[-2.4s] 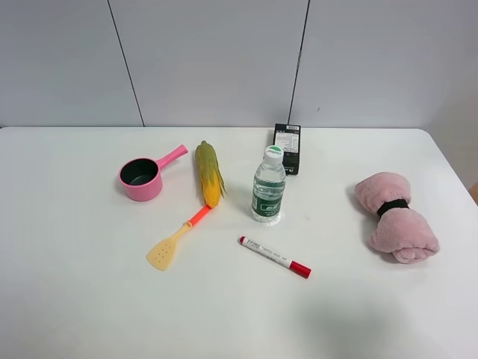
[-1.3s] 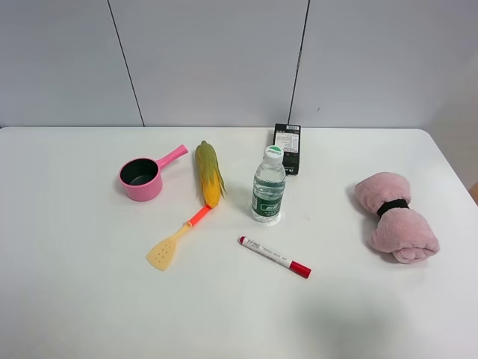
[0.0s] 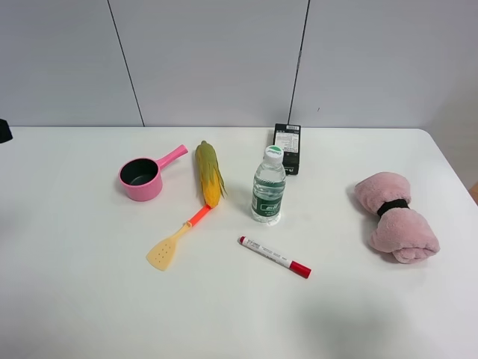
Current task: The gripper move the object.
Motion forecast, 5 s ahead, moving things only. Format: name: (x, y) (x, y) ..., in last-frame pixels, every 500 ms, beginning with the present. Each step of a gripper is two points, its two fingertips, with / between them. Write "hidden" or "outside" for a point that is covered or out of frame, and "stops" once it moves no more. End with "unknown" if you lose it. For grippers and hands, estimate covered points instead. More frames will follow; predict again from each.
yellow corn cob with green husk: (210, 174) (210, 174) (210, 174) (210, 174) (210, 174) (210, 174) (210, 174) (210, 174) (210, 174) (208, 173) (205, 161)
black robot gripper: outside (94, 94)/(47, 95) (200, 117)/(134, 114) (210, 145)/(152, 152) (219, 155)/(164, 157) (226, 163)/(173, 166) (231, 166)/(179, 170) (232, 166)/(181, 169) (229, 170)/(183, 171) (221, 174)/(192, 173) (217, 162)/(194, 159)

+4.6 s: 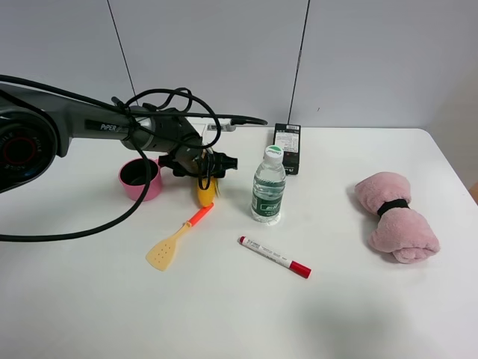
yellow corn cob with green husk: (207, 173) (205, 137) (212, 72) (256, 123) (295, 191) (309, 207) (348, 183) (380, 170) (362, 206) (348, 214) (342, 216)
black robot gripper: (219, 174)/(196, 173) (216, 142)/(193, 136) (221, 89)/(198, 72) (263, 148)/(252, 113) (292, 214)/(292, 179) (308, 226)/(304, 194) (354, 197)/(333, 176) (396, 175)/(363, 170) (377, 209)/(348, 208) (361, 212)/(335, 215) (354, 214)/(329, 217)

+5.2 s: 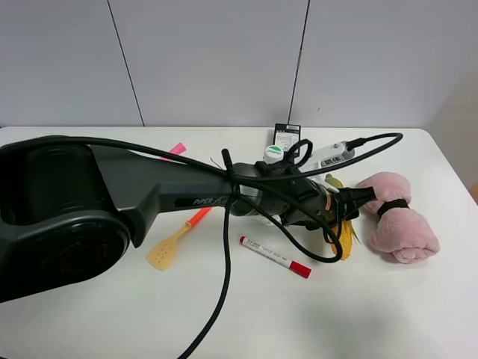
yellow corn cob with green husk: (339, 217) (339, 217) (350, 229) (360, 238) stops
black robot gripper: (352, 215)/(326, 218) (352, 214)/(326, 218) (359, 208)/(314, 219) (378, 189)/(320, 193) (356, 135)/(303, 116) (287, 75)/(255, 39) outside outside outside outside outside

